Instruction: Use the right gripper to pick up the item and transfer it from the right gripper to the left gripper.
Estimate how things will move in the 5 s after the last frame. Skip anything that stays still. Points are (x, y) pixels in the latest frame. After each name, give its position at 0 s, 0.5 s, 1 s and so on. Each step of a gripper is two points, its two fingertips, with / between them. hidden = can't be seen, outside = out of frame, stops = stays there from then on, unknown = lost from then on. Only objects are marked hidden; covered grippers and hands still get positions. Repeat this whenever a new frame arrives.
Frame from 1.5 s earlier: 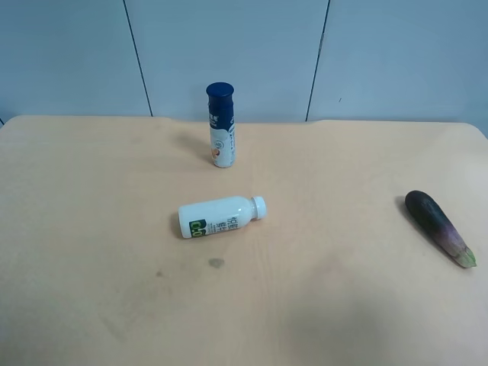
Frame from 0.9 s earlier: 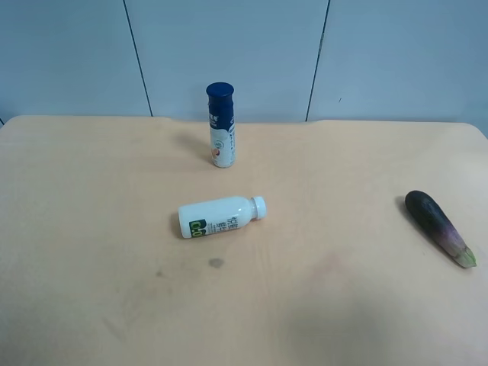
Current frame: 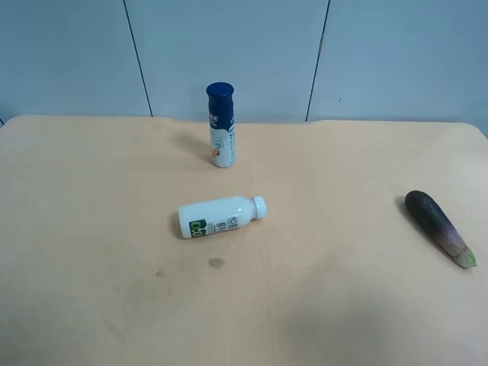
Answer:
right gripper: outside outside (479, 156)/(486, 131) (452, 182)/(471, 148) (461, 207)/(484, 178) (459, 221)/(483, 194) (452, 233)/(478, 208) (446, 242)/(474, 218) (443, 247)/(472, 223) (443, 249)/(468, 227) (448, 245)/(464, 230)

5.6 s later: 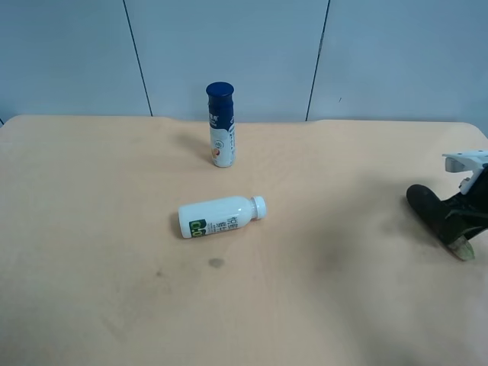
purple eggplant: (438, 220) (433, 185) (368, 183) (309, 183) (249, 182) (218, 178) (185, 219) (156, 233) (152, 234) (149, 234) (147, 237)
left gripper: outside outside outside outside outside outside (35, 208)/(37, 317) (77, 191)/(75, 299) (104, 188)/(102, 293) (112, 199)/(109, 289) (109, 210)/(106, 259)
right gripper: (444, 241)/(460, 226) (438, 210)/(455, 194) (383, 211)/(402, 194) (333, 216)/(354, 197) (284, 220)/(307, 200) (265, 218)/(286, 196) (236, 268)/(257, 232) (203, 284)/(229, 244) (197, 285)/(226, 245) (195, 285)/(224, 244) (194, 288)/(222, 245)

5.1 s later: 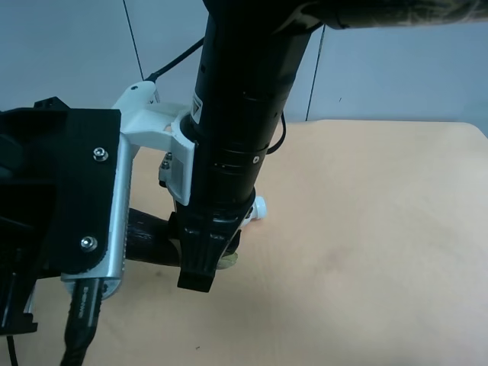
purple eggplant: (147, 237) (146, 236) (148, 238) (150, 240) (153, 240) (156, 240) (160, 239) (164, 236) (168, 233) (180, 233) (145, 182)
left gripper: (109, 211)/(105, 254) (108, 210)/(105, 253) (110, 212)/(106, 256) (113, 213)/(108, 257) (115, 213)/(110, 257) (117, 212)/(112, 257) (120, 210)/(115, 256) (123, 208)/(118, 254) (126, 205)/(120, 252) (137, 204)/(132, 255) (113, 169)/(115, 208)
right gripper: (194, 288)/(222, 246) (193, 287)/(222, 245) (191, 296)/(234, 269) (246, 295)/(288, 275) (338, 287)/(370, 268) (429, 279)/(452, 261) outside outside outside outside outside

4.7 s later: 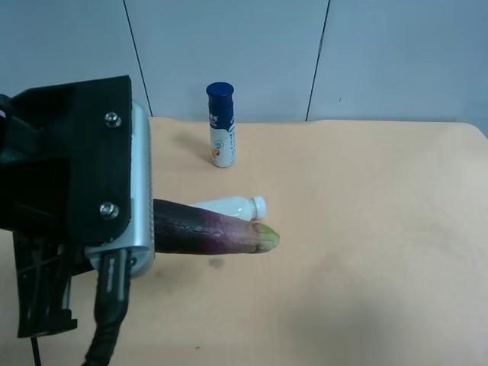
purple eggplant: (179, 227) (118, 147) (40, 115) (45, 142) (49, 169) (59, 184) (72, 195) (85, 206) stops
left gripper: (136, 201)/(132, 252) (95, 143)/(103, 172) (30, 114)/(40, 136) (36, 141)/(52, 159) (41, 168)/(63, 181) (49, 179)/(69, 193) (57, 186)/(73, 202) (65, 192)/(78, 212) outside outside outside

